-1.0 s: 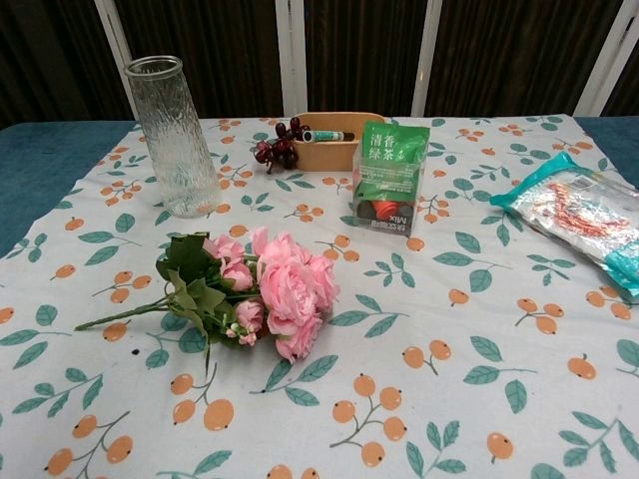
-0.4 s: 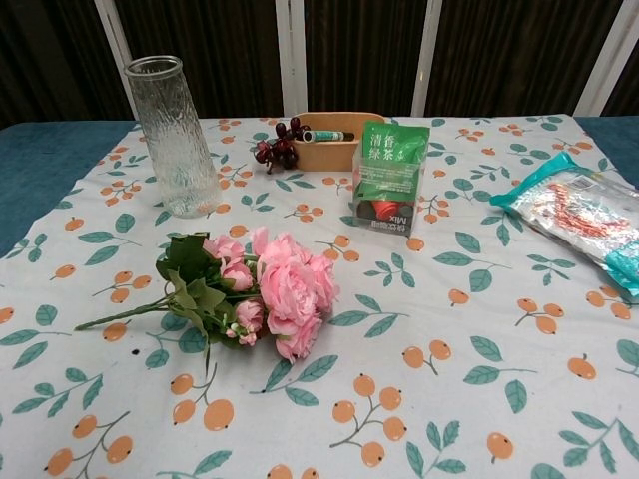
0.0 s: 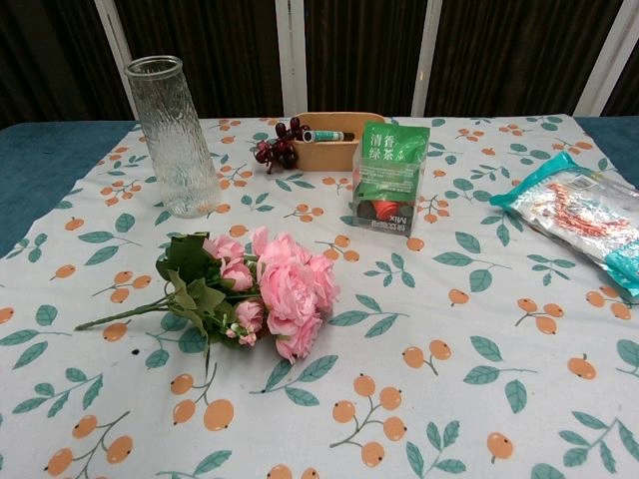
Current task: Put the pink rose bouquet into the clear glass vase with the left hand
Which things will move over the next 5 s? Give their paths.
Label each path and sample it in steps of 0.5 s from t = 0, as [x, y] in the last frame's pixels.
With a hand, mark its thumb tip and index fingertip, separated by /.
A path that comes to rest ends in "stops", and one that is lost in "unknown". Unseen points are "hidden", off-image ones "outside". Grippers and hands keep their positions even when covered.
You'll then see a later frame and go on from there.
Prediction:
pink rose bouquet: [244, 293] [244, 293] [244, 293] [254, 300] [256, 222] [232, 52] [84, 4] [131, 9] [167, 21] [170, 20] [162, 22]
left five-fingered robot hand: outside [62, 271]/[93, 160] [191, 319]/[222, 212] [270, 346]/[278, 247] [287, 245]/[281, 165] [257, 44]/[262, 2] outside outside outside outside outside

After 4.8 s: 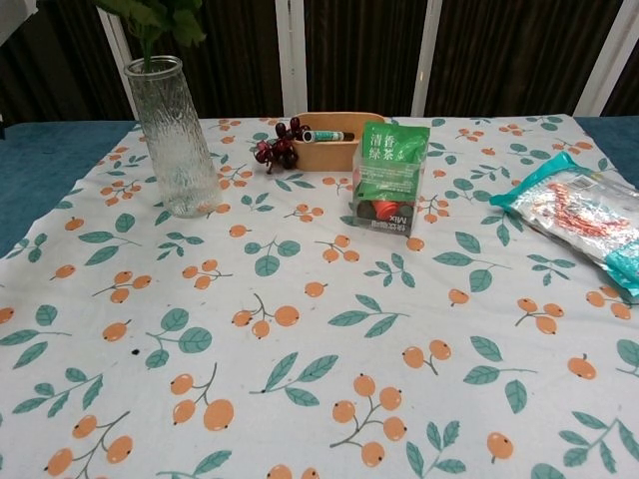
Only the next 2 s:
pink rose bouquet: [156, 16] [172, 30] [68, 42] stops

